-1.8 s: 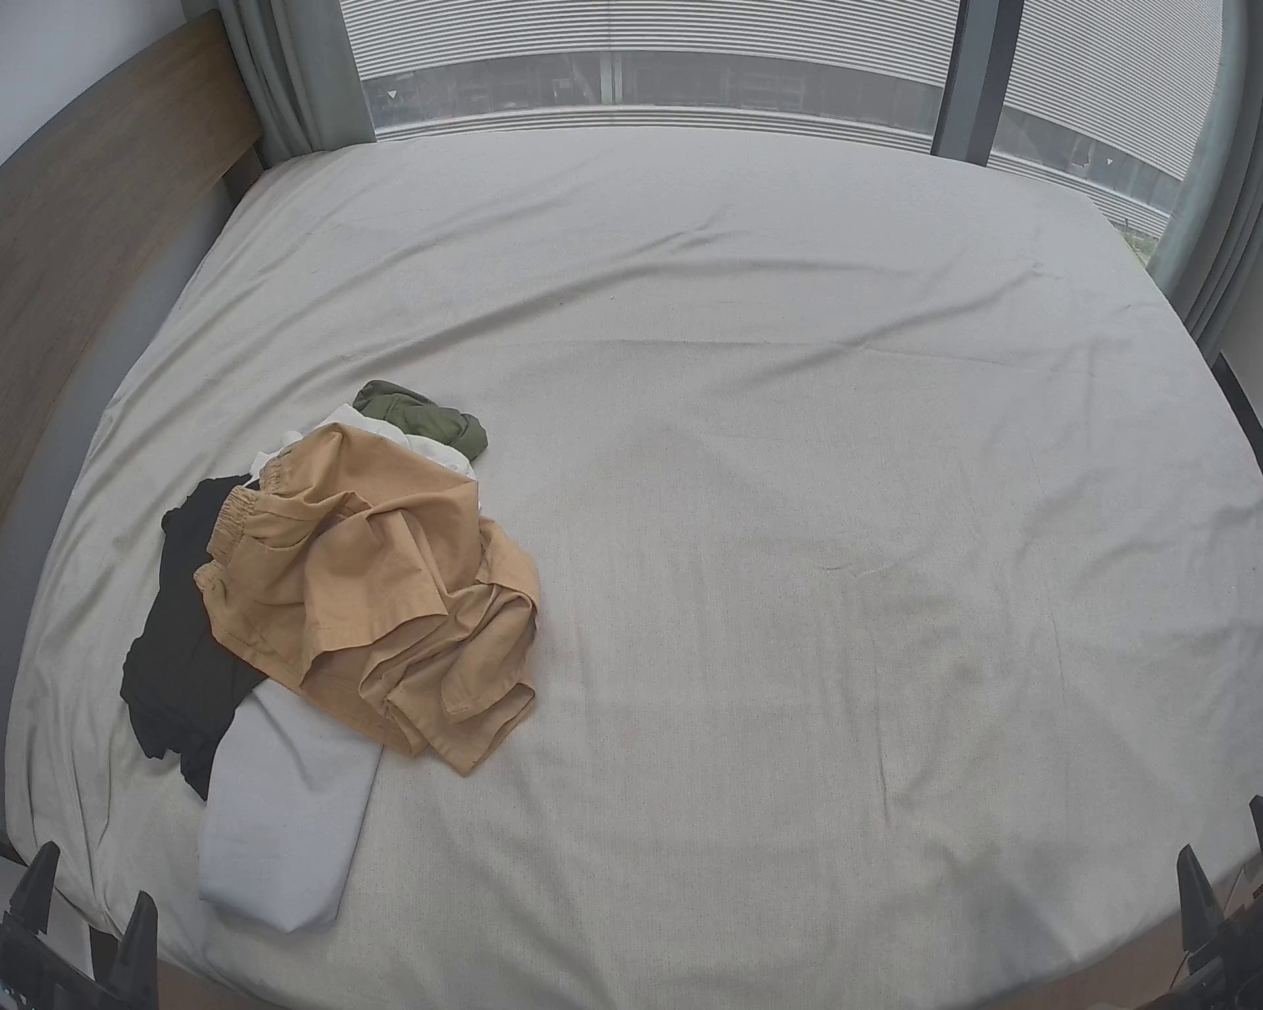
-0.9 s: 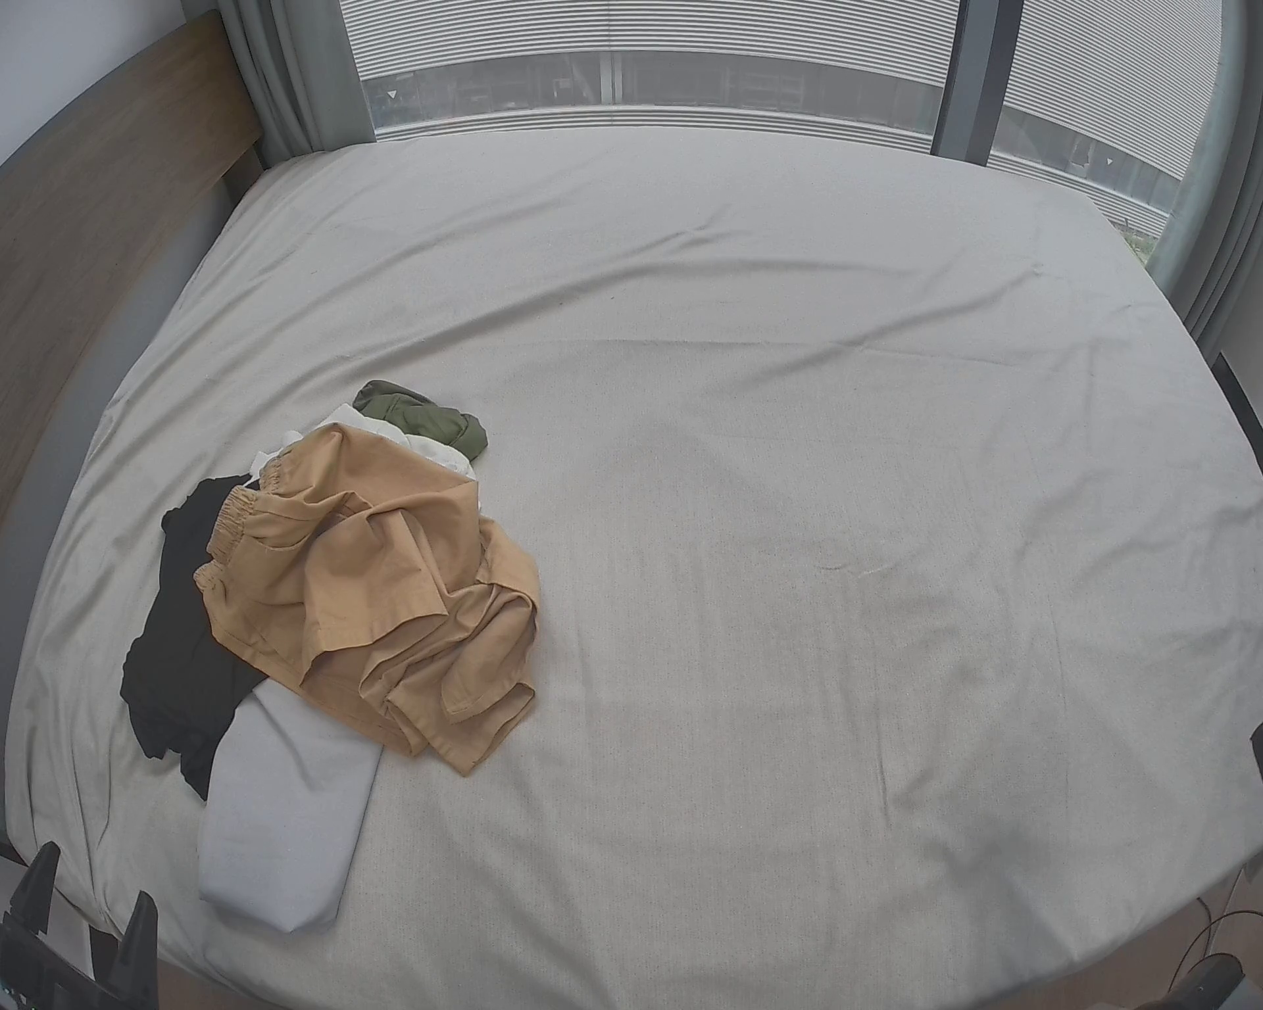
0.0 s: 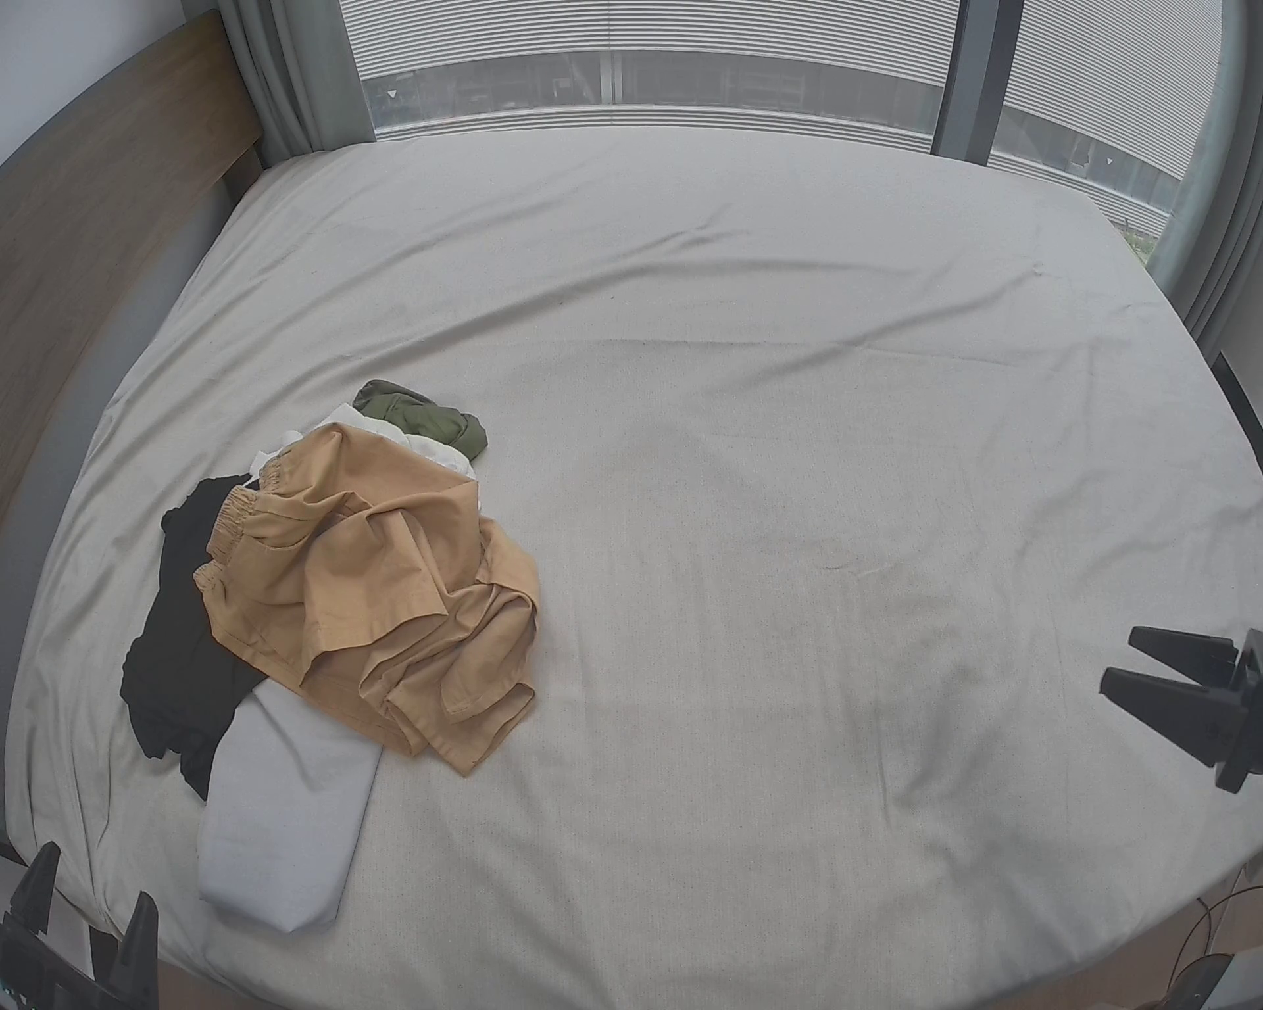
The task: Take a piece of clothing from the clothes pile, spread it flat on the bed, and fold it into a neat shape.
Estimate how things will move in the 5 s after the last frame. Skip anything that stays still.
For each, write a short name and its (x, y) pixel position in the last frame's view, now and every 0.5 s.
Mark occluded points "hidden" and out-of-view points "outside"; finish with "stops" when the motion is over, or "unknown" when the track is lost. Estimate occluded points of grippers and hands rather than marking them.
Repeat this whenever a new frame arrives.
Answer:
robot's right gripper: (1153, 652) (987, 598) (819, 624) (681, 657) (600, 686) (531, 723) (520, 721) (497, 718) (492, 713) (521, 736) (571, 739)

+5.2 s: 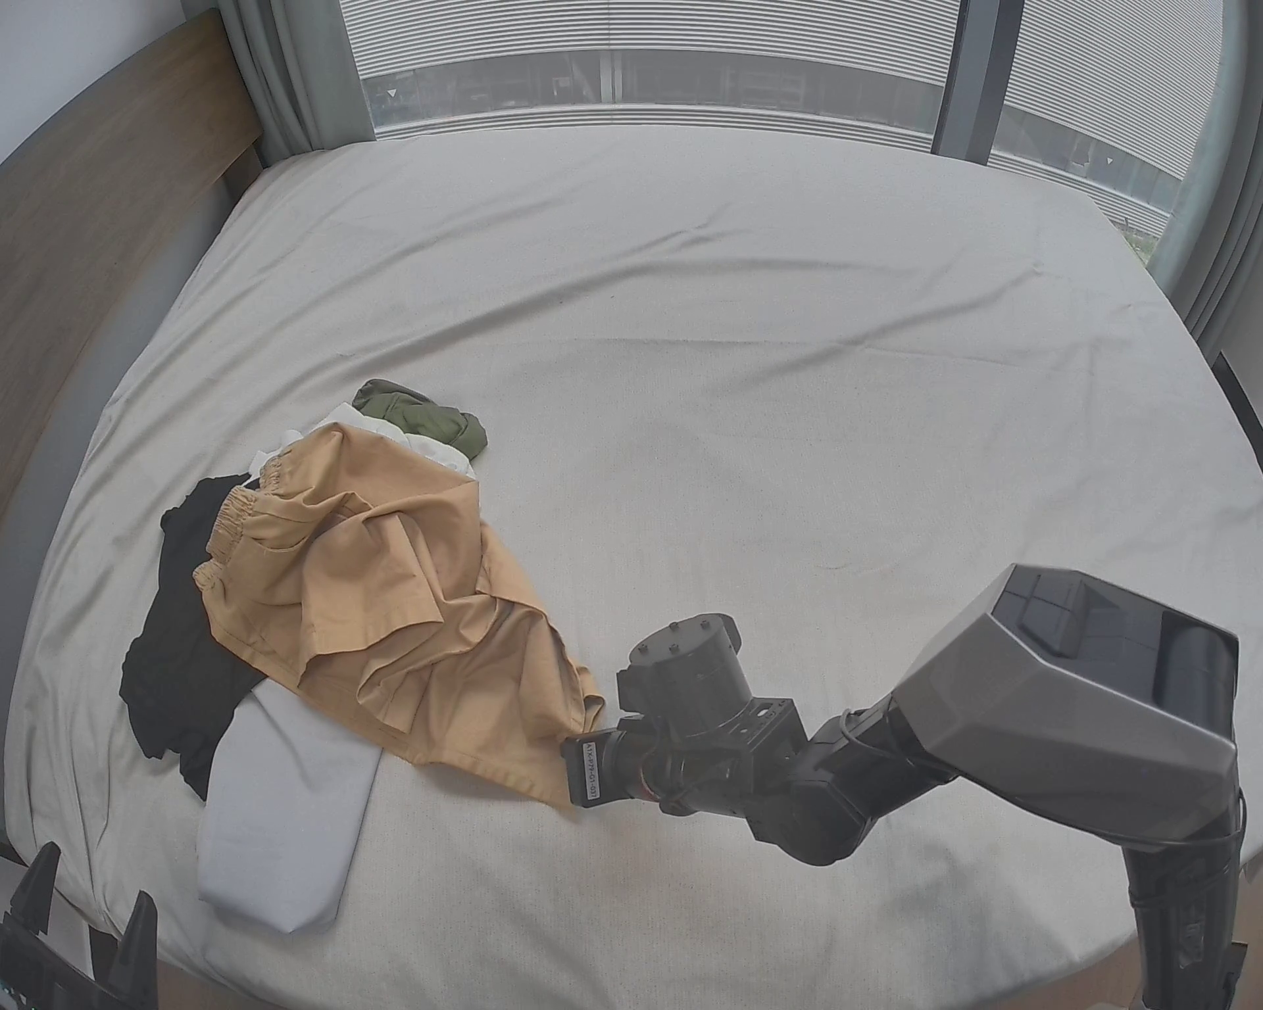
tan shorts: (395, 608) (401, 613) (430, 637) (474, 675) (519, 713) (560, 742) (598, 760) (639, 769) (667, 769) (695, 773) (701, 776)
robot's right gripper: (585, 746) (632, 741) (684, 762) (733, 818) (777, 862) (831, 899) (885, 897) (932, 857) (963, 821) (985, 813) (988, 798)

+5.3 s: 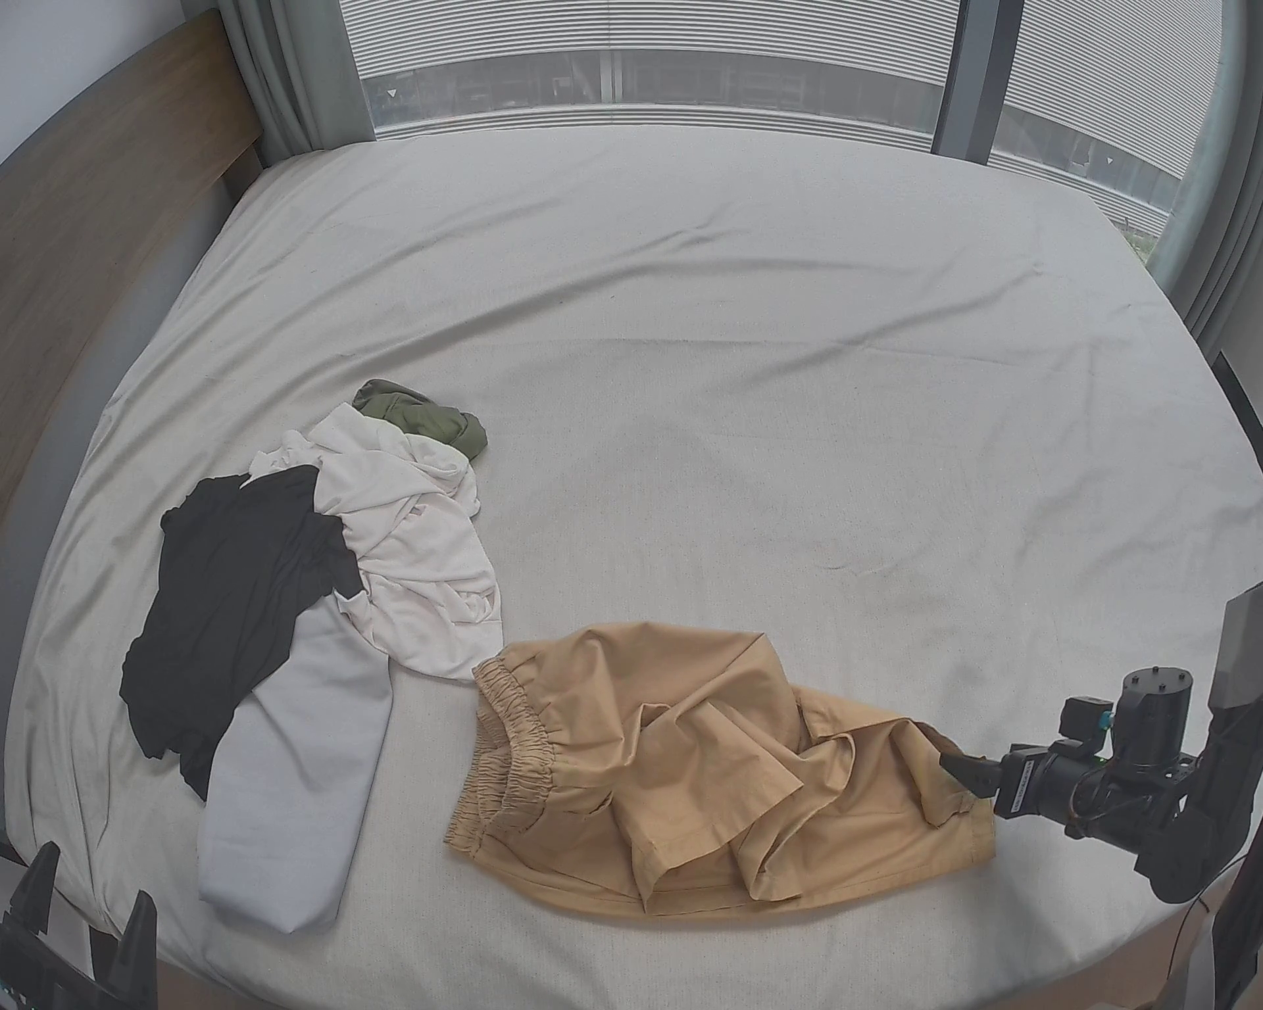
robot's right gripper: (1002, 747) (940, 731) (833, 816) (771, 853) (719, 865) (693, 874) (689, 903) (670, 880) (662, 872) (681, 864) (754, 824)

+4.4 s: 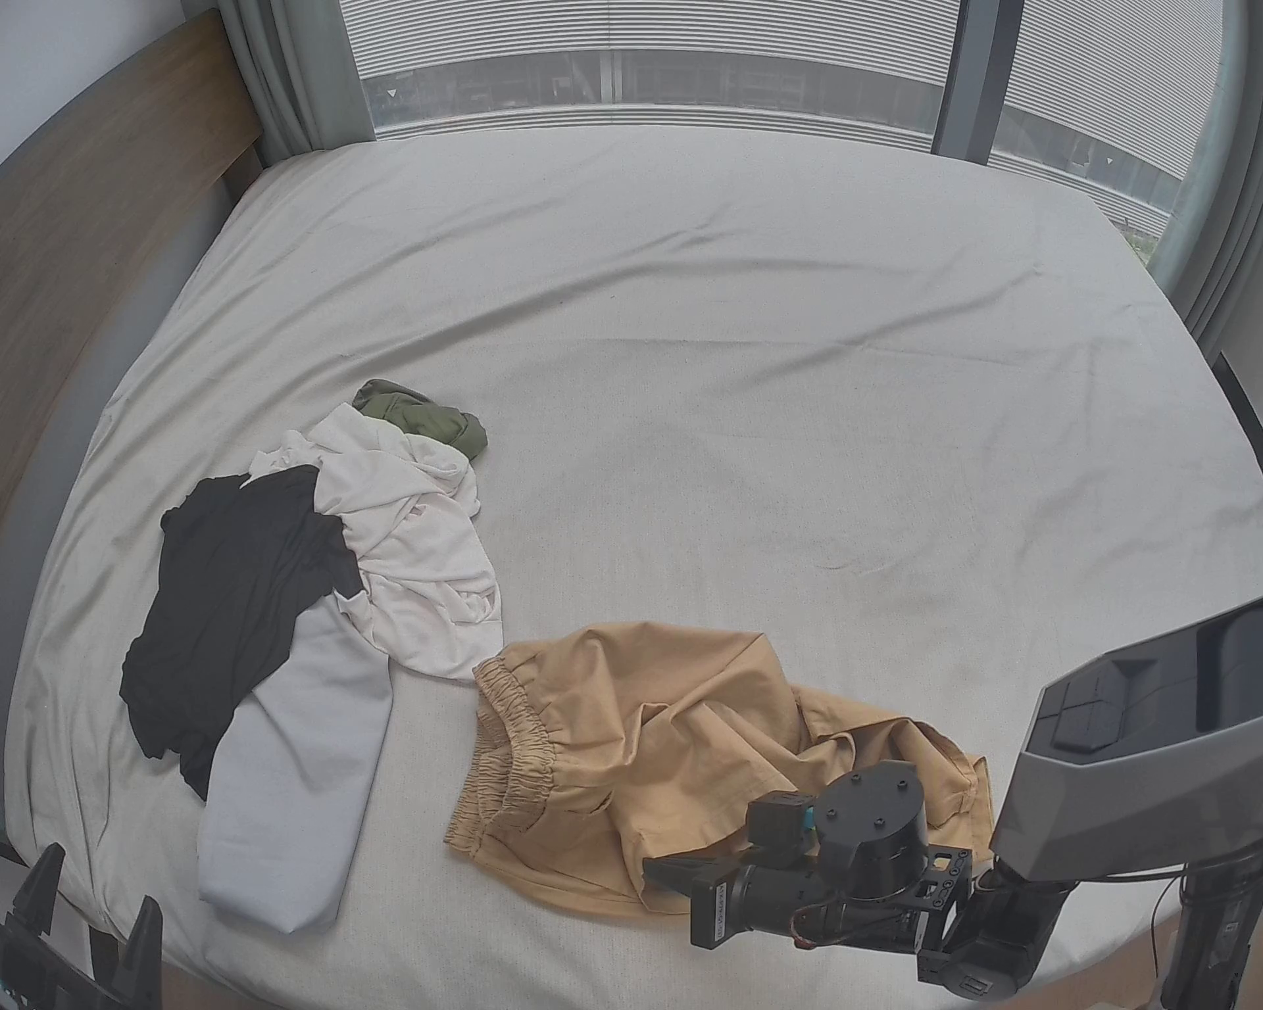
robot's right gripper: (671, 864) (739, 836) (819, 774) (879, 742) (821, 740) (842, 697) (863, 693) (863, 702) (853, 790) (818, 835) (761, 822)

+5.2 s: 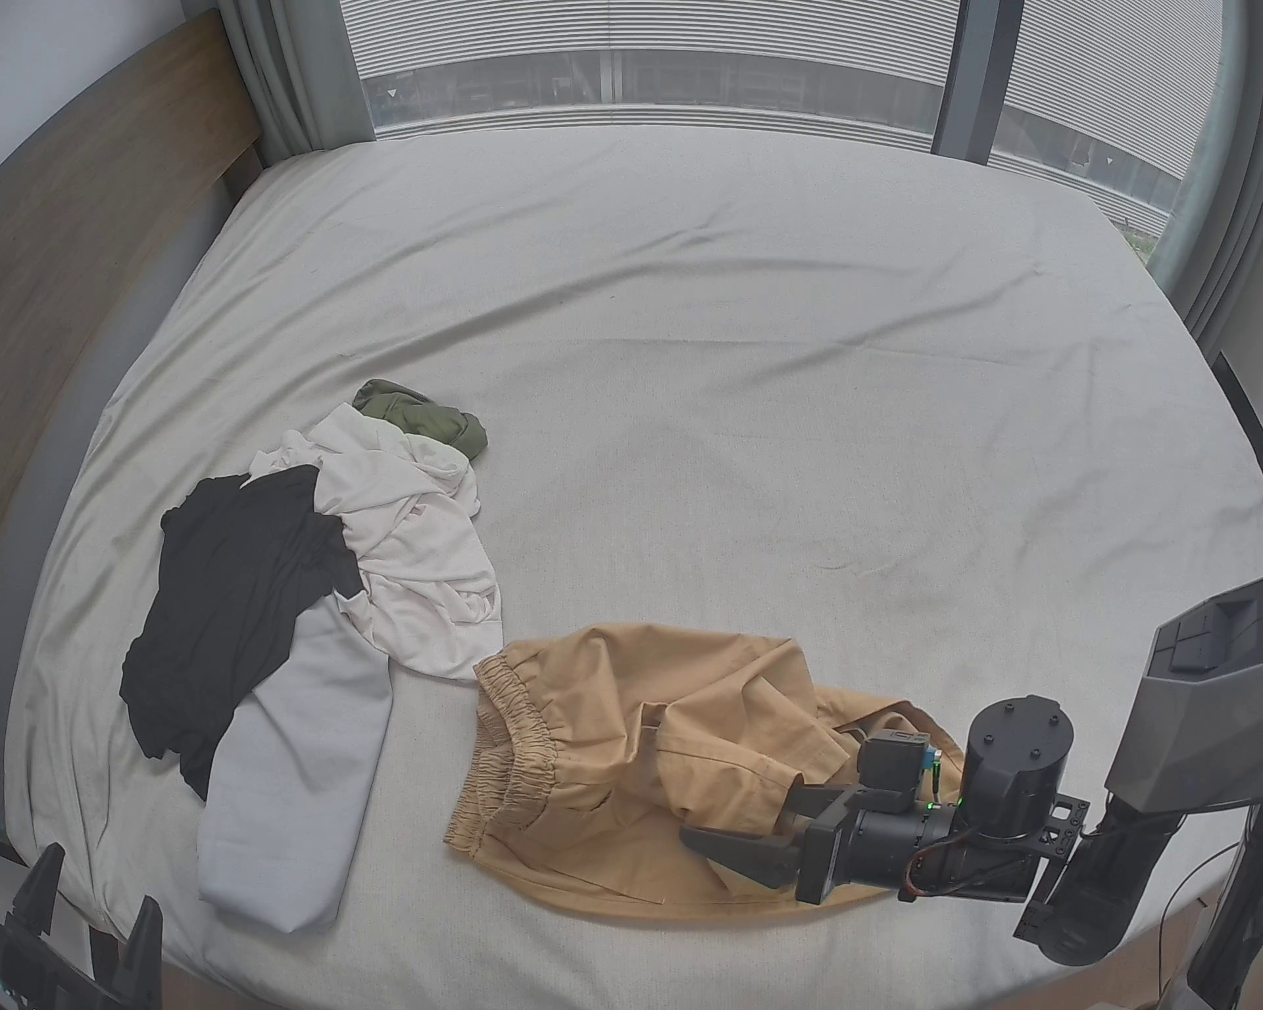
tan shorts: (707, 775) (707, 775) (707, 775) (707, 775) (707, 775) (708, 775) (712, 772) (717, 767) (725, 761) stops
robot's left gripper: (91, 897) (91, 897) (91, 897) (91, 897) (91, 897) (91, 897) (91, 897) (91, 897) (90, 897) (37, 862) (22, 763)
robot's right gripper: (748, 809) (726, 779) (711, 775) (709, 768) (722, 760) (775, 739) (832, 679) (884, 650) (944, 610) (963, 593) (969, 591)

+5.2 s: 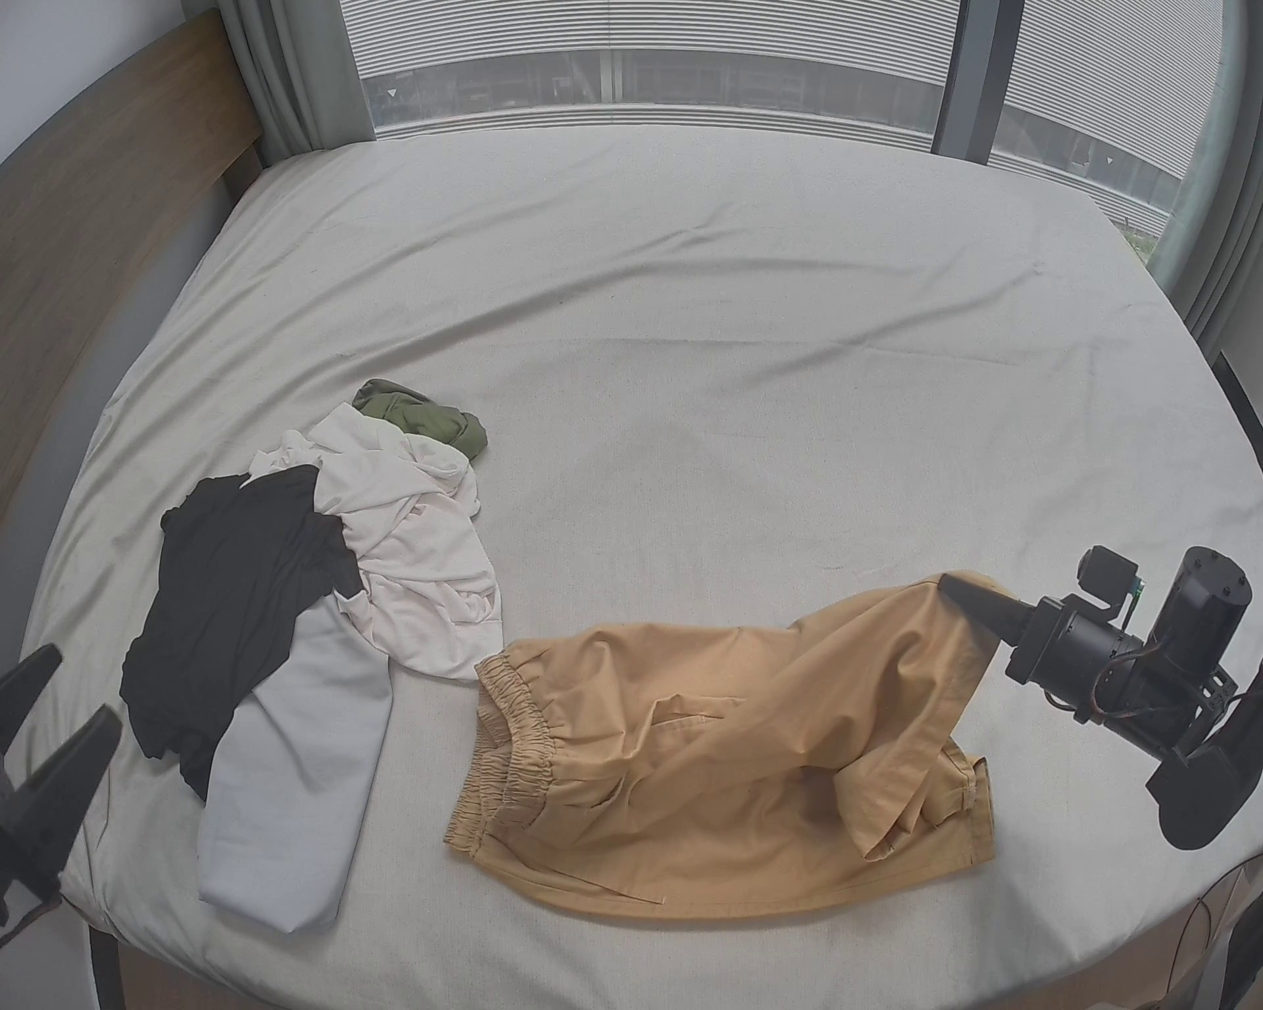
robot's left gripper: (59, 695) (191, 623) (281, 633) (371, 708) (416, 752) (450, 759) (502, 768) (522, 807) (552, 810) (581, 811) (587, 816)
robot's right gripper: (973, 590) (973, 595) (965, 609) (957, 622) stops

